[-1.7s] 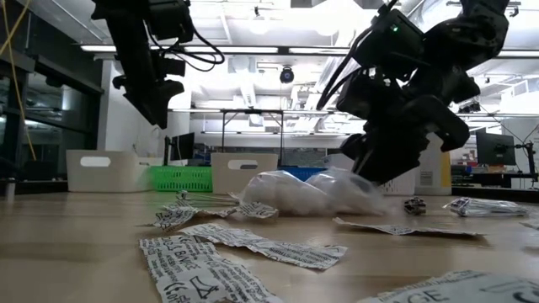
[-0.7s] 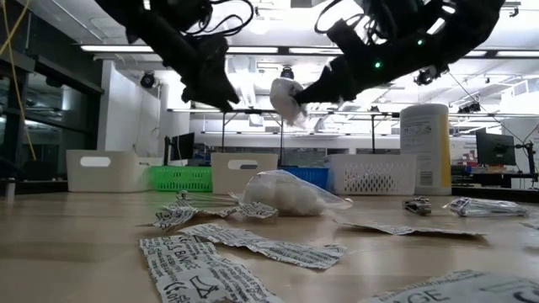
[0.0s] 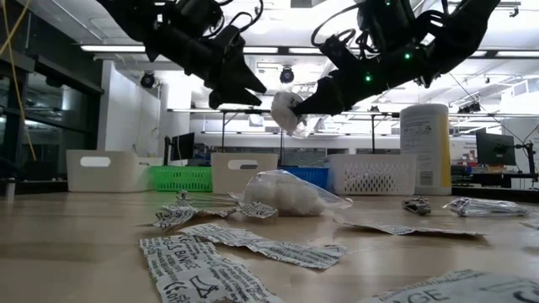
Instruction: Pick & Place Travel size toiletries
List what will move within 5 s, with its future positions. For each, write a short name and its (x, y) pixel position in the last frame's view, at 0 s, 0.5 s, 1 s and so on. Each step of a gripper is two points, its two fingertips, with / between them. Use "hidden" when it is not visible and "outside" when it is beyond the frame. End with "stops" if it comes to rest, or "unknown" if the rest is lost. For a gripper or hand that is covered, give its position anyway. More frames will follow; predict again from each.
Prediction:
clear bag of cotton balls: (292, 114) (288, 113) (284, 112) (280, 111) (243, 112) (205, 113) (144, 132) (122, 149) (120, 155) stops
robot's left gripper: (261, 104)/(265, 92) (281, 103)/(289, 85) (284, 116)/(293, 100) (285, 113)/(287, 111) (272, 127)/(274, 125) (220, 113)/(222, 113) (136, 135)/(140, 136) (113, 149)/(125, 152) (111, 133)/(125, 139) stops
robot's right gripper: (295, 111)/(295, 111) (293, 105)/(293, 105) (291, 102)/(291, 102) (291, 105)/(292, 105) (298, 102)/(305, 104) (312, 103)/(321, 105) (313, 105)/(323, 107) (314, 107)/(324, 108) (319, 109)/(319, 116) (333, 139)/(317, 144) (328, 166)/(305, 167)

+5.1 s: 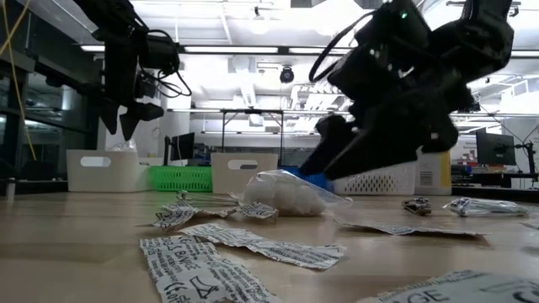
clear bag of cotton balls: (288, 194) (278, 193) (285, 184) (287, 120) (264, 106) (246, 118) (238, 115) (230, 112) (214, 111) (164, 120) (140, 134)
robot's left gripper: (114, 132)/(127, 138) (114, 133)/(126, 139) (115, 134)/(127, 140) (154, 123)/(165, 123) (215, 99)/(220, 86) (230, 108)/(239, 88) (230, 112)/(240, 91) (228, 115)/(233, 104) (225, 113)/(226, 112) (165, 120)/(166, 120) (127, 124)/(129, 125)
robot's right gripper: (323, 175)/(300, 174) (304, 215)/(289, 206) (299, 200)/(298, 199) (295, 129)/(295, 129) (271, 114)/(272, 113) (257, 122)/(258, 120) (244, 105)/(245, 104) (237, 108)/(238, 107) (245, 118)/(254, 107) (281, 97)/(291, 92) (303, 106)/(312, 96)

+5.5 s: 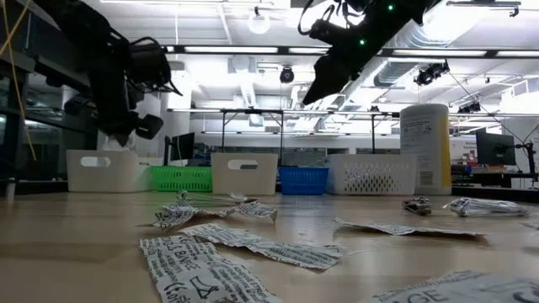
clear bag of cotton balls: (123, 148) (131, 161) (137, 165) stops
plastic-wrapped silver nail clipper: (487, 207) (487, 207) (487, 207) (487, 207) (487, 207) (487, 207) (487, 207) (487, 207) (484, 196) (462, 168) (375, 143)
robot's left gripper: (122, 141)/(124, 142) (126, 156)/(132, 157) (137, 139)/(155, 141) (144, 129)/(160, 131) (142, 125)/(158, 127) (143, 127)/(158, 129) (147, 126)/(162, 127) (147, 127)/(162, 128) stops
robot's right gripper: (305, 104)/(316, 96) (307, 107)/(317, 100) (321, 117)/(329, 110) (349, 125)/(348, 129) (430, 142)/(409, 152) (491, 156)/(439, 160) (528, 217)/(460, 207) (512, 229)/(475, 221) (500, 226)/(493, 225) (461, 164)/(457, 164) (331, 123)/(332, 123)

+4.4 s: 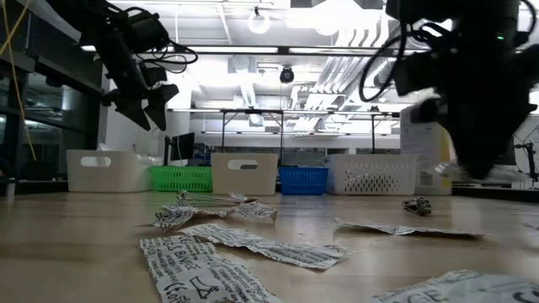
plastic-wrapped silver nail clipper: (479, 173) (392, 148) (306, 122) (311, 150) hidden hidden hidden hidden hidden hidden hidden
robot's left gripper: (149, 128)/(163, 129) (151, 127)/(165, 128) (152, 127)/(166, 127) (154, 128)/(168, 128) (155, 131)/(168, 130) (150, 133)/(159, 131) (133, 130)/(122, 126) (112, 131)/(77, 127) (43, 159)/outside (7, 181)/outside outside
robot's right gripper: (478, 180)/(473, 179) (348, 128)/(349, 128) (300, 120)/(302, 120) (303, 148)/(307, 148) (302, 144)/(314, 146) (316, 110)/(327, 113) (312, 99)/(320, 103) (321, 103)/(325, 106) (323, 100)/(326, 104) (324, 95)/(325, 99) (326, 95)/(326, 99)

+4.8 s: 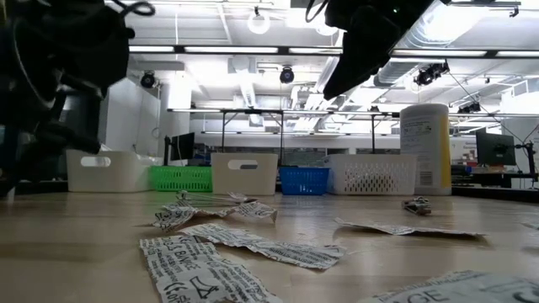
silver nail clipper: hidden hidden (32, 201) (125, 181) (217, 148) (268, 115) (269, 114) (281, 115) (295, 122) (306, 130) hidden
robot's left gripper: outside outside outside (122, 195)/(114, 197) (249, 140)/(246, 143) (261, 131)/(258, 133) (260, 131)/(258, 134) (246, 125)/(241, 136) (206, 122)/(203, 132) (198, 125)/(198, 134) (198, 124)/(198, 133)
robot's right gripper: (325, 94)/(326, 99) (326, 95)/(326, 99) (329, 97)/(330, 102) (322, 118)/(321, 123) (299, 130)/(296, 126) (261, 105)/(265, 105) (264, 110)/(264, 110) (274, 110)/(275, 110) (300, 122)/(302, 122) (303, 131)/(308, 132) (299, 127)/(308, 130)

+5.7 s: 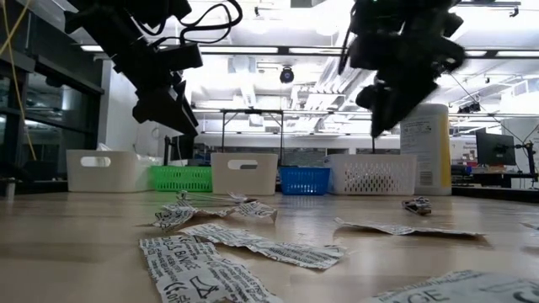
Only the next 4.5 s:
silver nail clipper: (417, 206) (417, 206) (419, 206) (396, 194) (358, 173) (320, 153) hidden hidden hidden hidden
robot's left gripper: (197, 125)/(197, 134) (197, 125)/(196, 135) (197, 125)/(196, 134) (196, 126)/(196, 135) (194, 127)/(194, 136) (194, 127)/(195, 136) (194, 127)/(195, 135) (194, 127)/(196, 134) (199, 132)/(203, 134) (213, 133)/(220, 129)
robot's right gripper: (385, 132)/(374, 137) (430, 182)/(400, 179) (432, 213)/(401, 208) (429, 214)/(422, 214) (325, 150)/(323, 149) (300, 133)/(301, 134) (302, 155)/(304, 155) (305, 154)/(313, 154) (315, 126)/(320, 127) (327, 124)/(330, 125)

